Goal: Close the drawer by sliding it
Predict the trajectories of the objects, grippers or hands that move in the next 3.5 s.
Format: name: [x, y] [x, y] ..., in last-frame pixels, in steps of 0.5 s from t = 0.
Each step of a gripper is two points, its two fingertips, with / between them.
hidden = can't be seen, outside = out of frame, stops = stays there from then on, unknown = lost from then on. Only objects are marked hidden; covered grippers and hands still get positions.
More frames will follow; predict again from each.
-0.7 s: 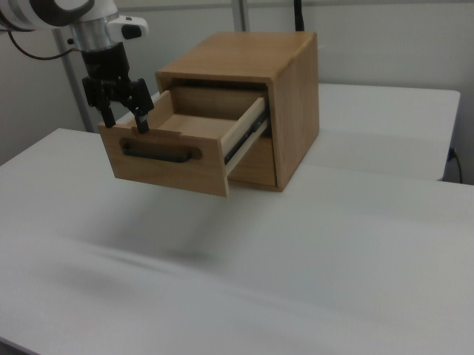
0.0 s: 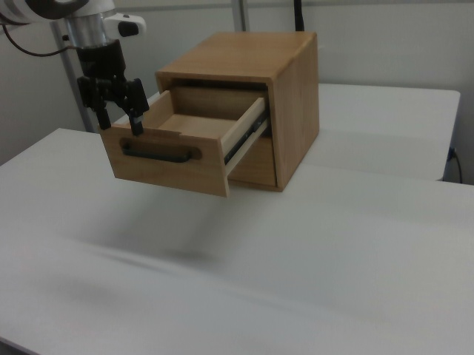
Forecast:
wooden drawer with black handle: [188, 138] [188, 138] [188, 138] [188, 138] [206, 123] [222, 108] [228, 102] [234, 96]
gripper: [139, 134]/[110, 129] [133, 138]/[117, 136] [126, 149]/[120, 148] [143, 167]/[136, 166] [170, 150]/[164, 149] [193, 133]/[187, 132] [213, 120]/[208, 118] [217, 115]/[212, 114]

